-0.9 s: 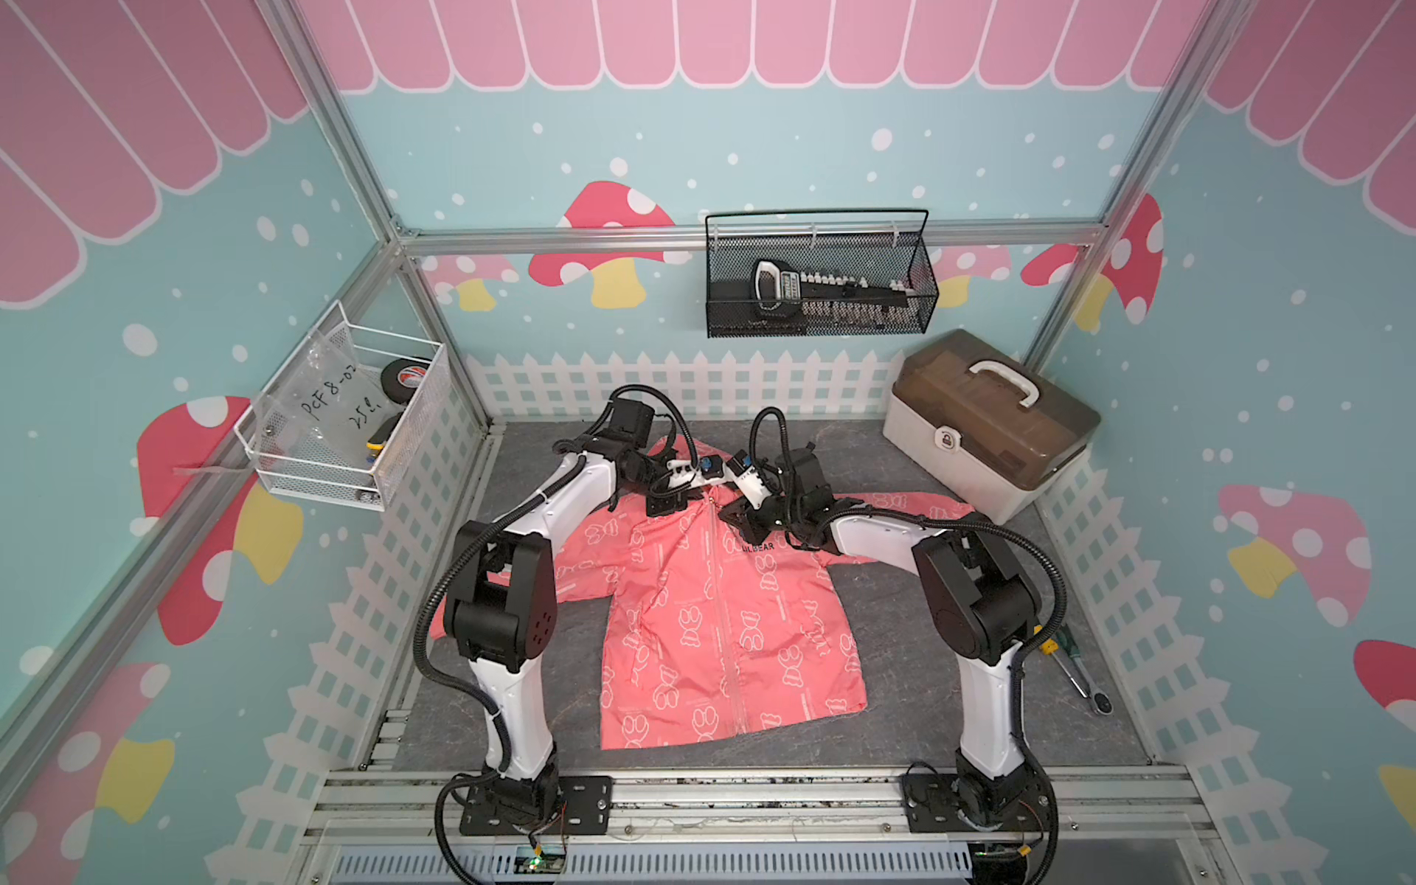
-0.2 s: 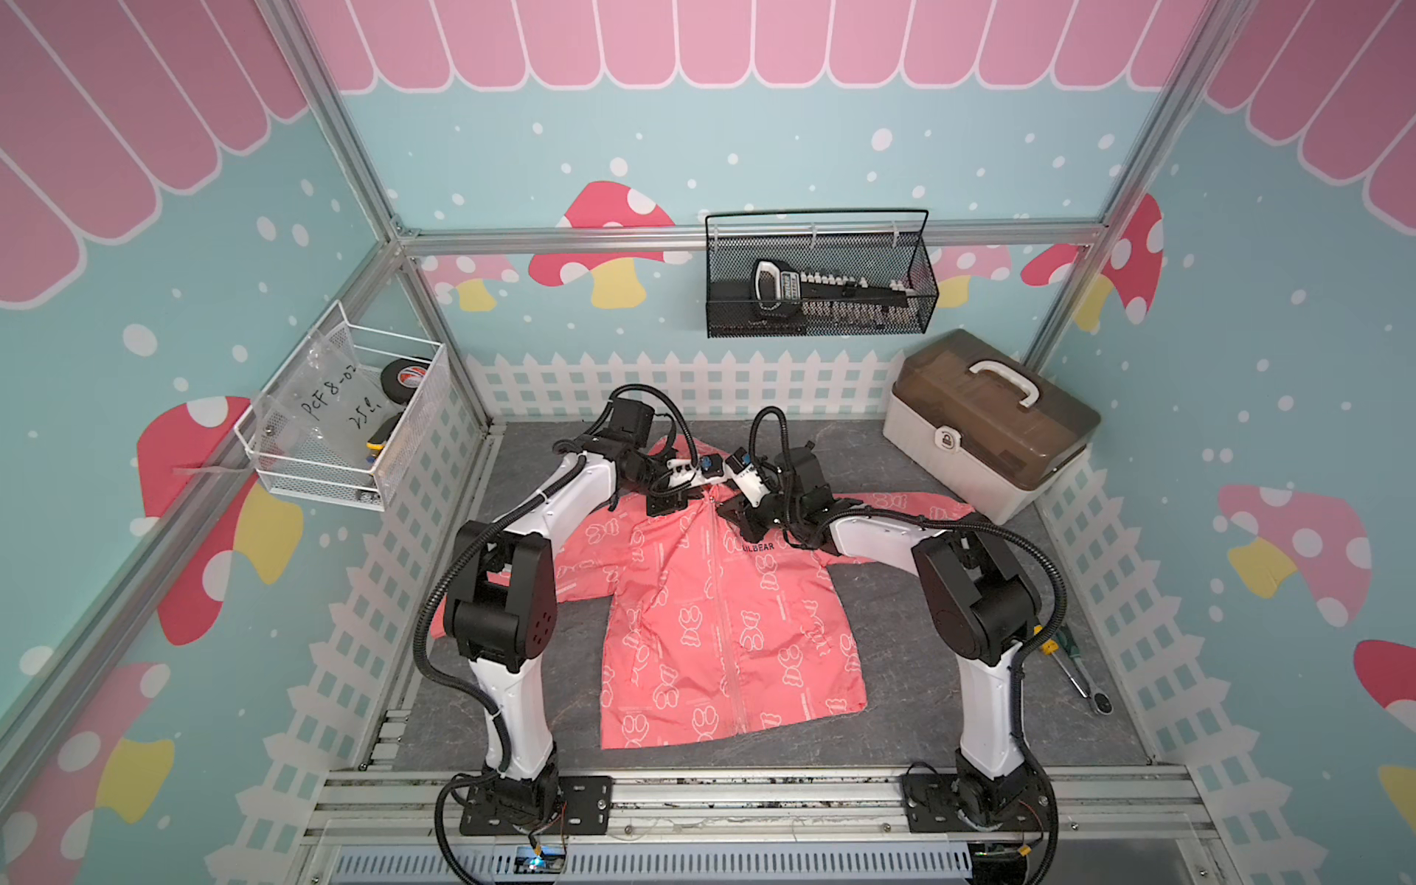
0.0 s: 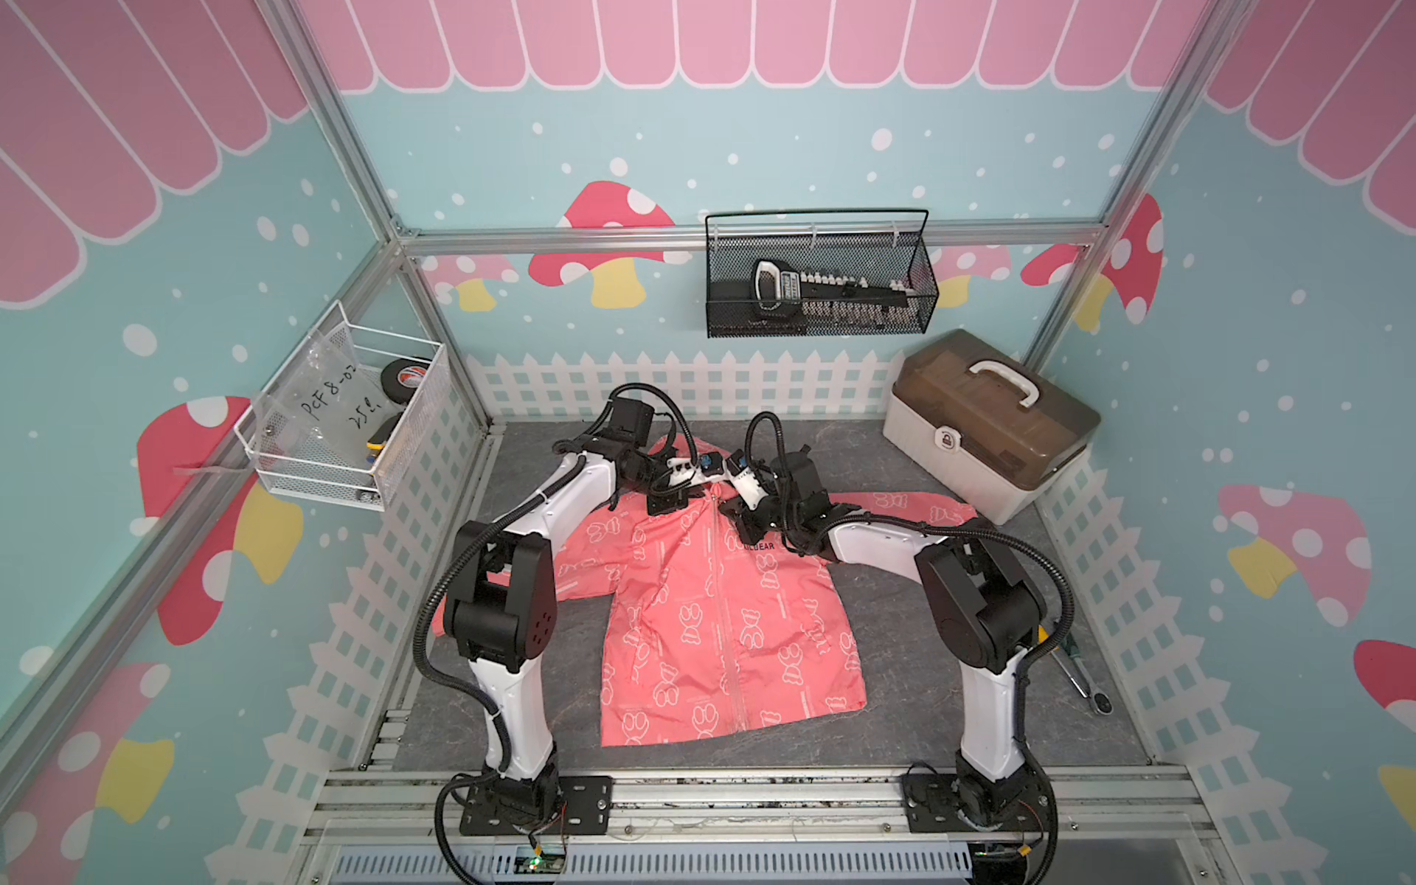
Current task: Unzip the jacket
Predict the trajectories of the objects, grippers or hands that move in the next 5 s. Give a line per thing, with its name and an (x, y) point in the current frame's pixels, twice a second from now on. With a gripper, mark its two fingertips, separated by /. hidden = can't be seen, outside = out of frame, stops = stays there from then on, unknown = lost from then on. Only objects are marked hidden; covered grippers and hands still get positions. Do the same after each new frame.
robot's left gripper: (703, 493)/(703, 494) (707, 484)/(707, 485) (706, 492)/(706, 492) (708, 495)/(709, 495) (706, 496)/(706, 497) (707, 482)/(708, 483) (684, 447)/(706, 490) (593, 438)/(650, 448) (622, 545)/(625, 544) (631, 601)/(632, 601) (614, 570)/(636, 561)
robot's right gripper: (721, 508)/(721, 507) (720, 516)/(721, 515) (709, 566)/(709, 565) (715, 673)/(715, 672) (714, 729)/(714, 727) (717, 769)/(717, 767) (708, 742)/(726, 695) (789, 579)/(815, 575) (784, 573)/(785, 574) (828, 567)/(829, 568) (811, 533)/(814, 533)

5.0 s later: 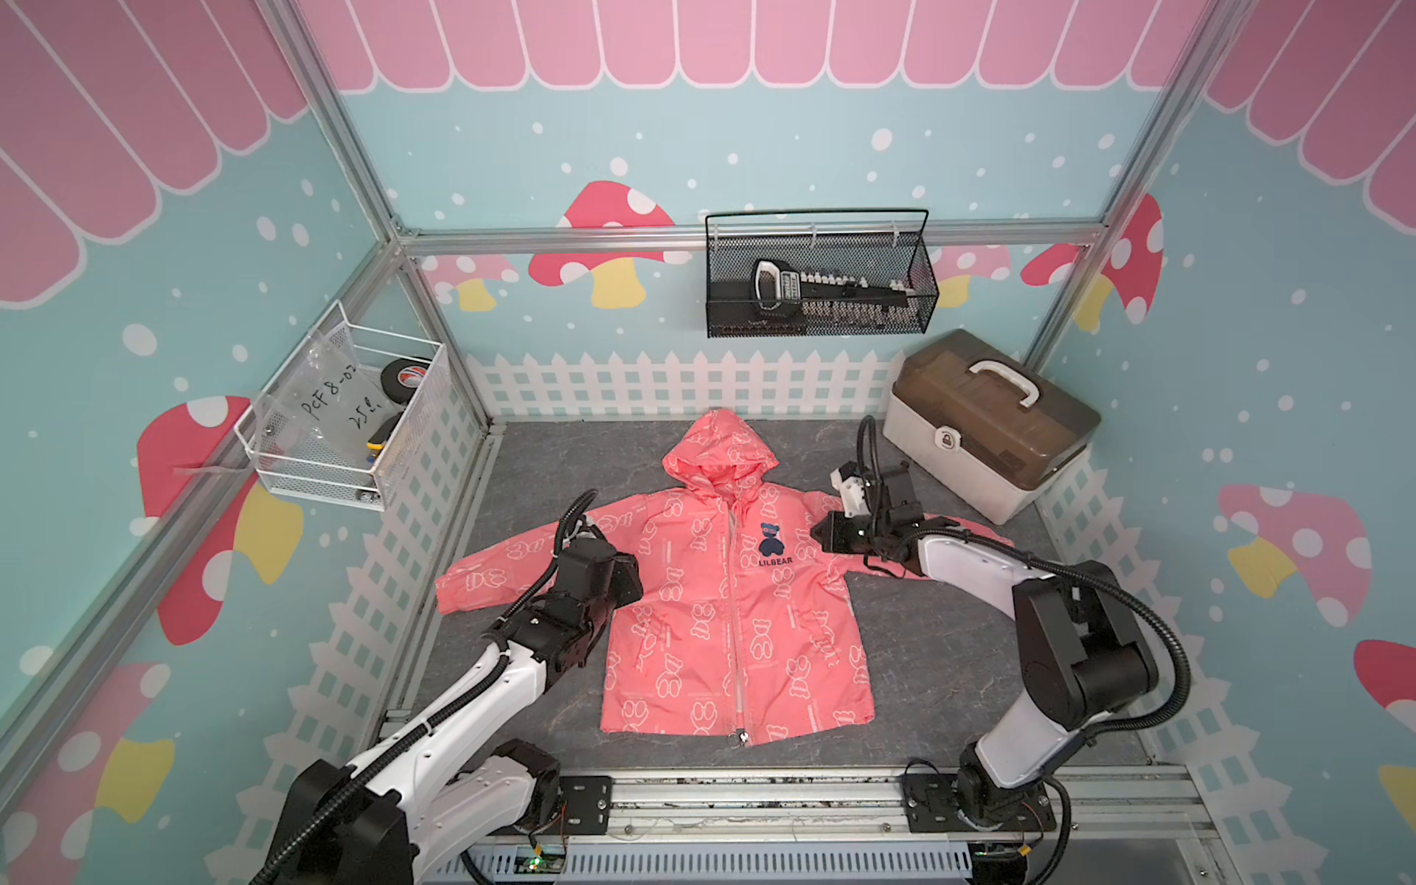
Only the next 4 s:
robot's left gripper: (614, 570)/(636, 561) (608, 564)/(634, 557) (607, 568)/(633, 561) (609, 569)/(634, 562) (593, 562)/(642, 555) (576, 502)/(636, 501) (526, 519)/(586, 503) (523, 536)/(580, 522) (529, 532)/(584, 520)
robot's right gripper: (811, 533)/(814, 533) (742, 520)/(743, 520) (725, 511)/(726, 511) (714, 514)/(715, 515) (735, 512)/(736, 512) (858, 523)/(897, 509) (912, 552)/(968, 552) (917, 538)/(974, 540) (917, 538)/(974, 540)

